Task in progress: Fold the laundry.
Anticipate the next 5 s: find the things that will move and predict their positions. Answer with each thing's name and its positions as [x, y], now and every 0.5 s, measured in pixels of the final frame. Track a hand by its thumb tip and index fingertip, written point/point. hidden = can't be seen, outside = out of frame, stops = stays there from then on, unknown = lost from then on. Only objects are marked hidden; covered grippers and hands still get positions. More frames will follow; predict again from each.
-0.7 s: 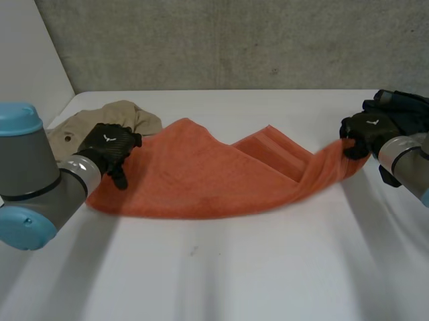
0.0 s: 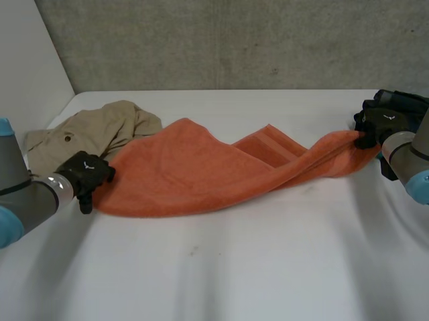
orange towel: [214, 171] [220, 167] [214, 174] [204, 183] [189, 182] [187, 178] [194, 182] [247, 201] [225, 80] [235, 96] [252, 177]
left robot hand: [86, 211]/[111, 178] [89, 151]/[97, 134] [98, 142]/[103, 128] [109, 145]/[113, 131] [107, 129]/[109, 115] [112, 113]/[114, 99] [112, 126]/[116, 112] [118, 200]/[132, 187] outside outside [124, 206]/[136, 192]
right robot hand: [357, 144]/[357, 128] [360, 137]/[358, 124] [344, 119]/[342, 105] [324, 98]/[322, 82] [330, 109]/[329, 61] [316, 204]/[299, 169] [319, 184]/[309, 170] [397, 177]/[380, 165] outside outside [398, 191]/[383, 176]

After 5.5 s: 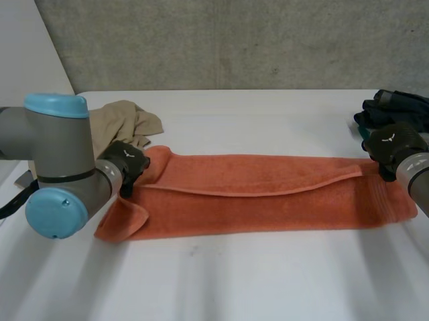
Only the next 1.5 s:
orange towel: [253, 193] [255, 194] [258, 72] [244, 96]
left robot hand: [126, 194]/[137, 180] [124, 214]/[135, 199] [105, 72]/[114, 56] [99, 123]/[108, 107]
right robot hand: [385, 177]/[374, 162] [387, 164]/[377, 147] [407, 54]/[398, 39] [394, 102]/[386, 87]

